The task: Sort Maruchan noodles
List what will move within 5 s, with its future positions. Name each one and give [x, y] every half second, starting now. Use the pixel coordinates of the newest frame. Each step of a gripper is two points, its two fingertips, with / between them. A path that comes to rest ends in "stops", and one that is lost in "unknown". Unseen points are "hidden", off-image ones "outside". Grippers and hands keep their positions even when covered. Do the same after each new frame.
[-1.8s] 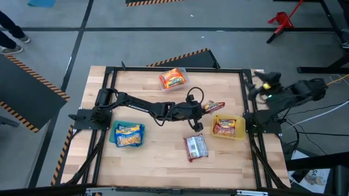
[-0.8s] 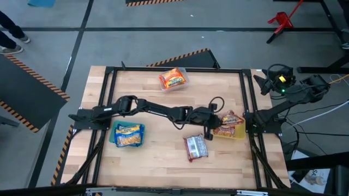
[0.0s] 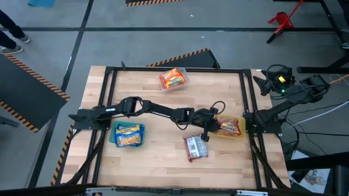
robot's left gripper: [222, 127]/[222, 127] [220, 129]/[219, 131] [218, 129]/[216, 134] [207, 123]/[206, 128] [200, 117]/[199, 123] [199, 118]/[198, 124] [199, 118]/[198, 125] [187, 133]/[186, 139] [186, 136]/[183, 142] [189, 135]/[186, 144] [190, 135]/[187, 143]
robot's right gripper: [253, 77]/[260, 71] [252, 79]/[259, 73] [252, 79]/[259, 73] [225, 104]/[231, 98] [217, 119]/[221, 111] [220, 124]/[224, 115] [219, 124]/[224, 114] [221, 117]/[225, 105] stops

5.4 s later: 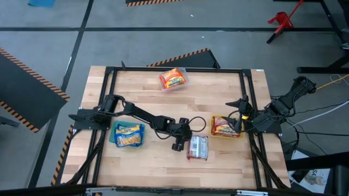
red Maruchan noodle packet: [198, 148] [197, 144] [196, 140] [198, 130] [202, 117] [209, 110] [216, 106] [222, 108] [224, 109] stops
robot's left gripper: [190, 135]/[188, 140] [191, 138]/[191, 138] [191, 129]/[191, 130] [196, 122]/[196, 122] [200, 109]/[200, 109] [204, 99]/[204, 99] [213, 98]/[213, 98] [221, 101]/[221, 101] stops
robot's right gripper: [222, 117]/[226, 105] [222, 116]/[226, 105] [221, 116]/[225, 105] [221, 114]/[225, 103] [225, 107]/[229, 95] [227, 102]/[232, 91] [233, 93]/[239, 83] [238, 88]/[243, 79] stops

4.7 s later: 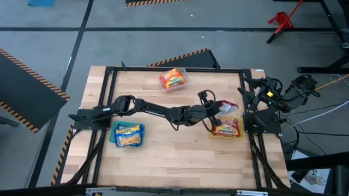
red Maruchan noodle packet: [226, 108] [224, 111] [226, 118] [224, 125] [224, 127] stops
robot's left gripper: [223, 100]/[223, 100] [222, 104]/[222, 104] [225, 109]/[225, 109] [228, 119]/[229, 120] [227, 124]/[227, 127] [200, 107]/[201, 110] [169, 84]/[170, 88] [150, 96]/[149, 100] [137, 108]/[136, 110] [140, 112]/[139, 115] [139, 106]/[139, 109]
robot's right gripper: [238, 88]/[243, 79] [238, 88]/[244, 79] [238, 88]/[244, 79] [237, 91]/[242, 81] [232, 100]/[237, 89] [234, 97]/[240, 86] [243, 84]/[250, 76] [242, 113]/[237, 102] [238, 129]/[231, 115] [226, 131]/[221, 118] [223, 124]/[220, 112]

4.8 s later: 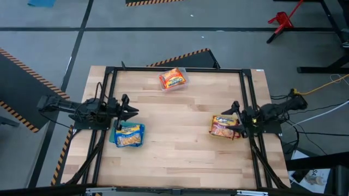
robot's left gripper: [139, 111]/[138, 113] [138, 102]/[138, 105] [138, 102]/[138, 104] [139, 107]/[138, 109] [138, 109]/[138, 111] [138, 110]/[138, 112] [138, 106]/[138, 108] stops
robot's right gripper: [226, 127]/[222, 114] [222, 122]/[218, 110] [222, 117]/[219, 105] [224, 124]/[218, 113] [224, 127]/[217, 117] [221, 125]/[218, 113] [224, 129]/[219, 117] [222, 121]/[219, 109] [219, 111]/[220, 100] [227, 122]/[222, 109] [223, 120]/[220, 108]

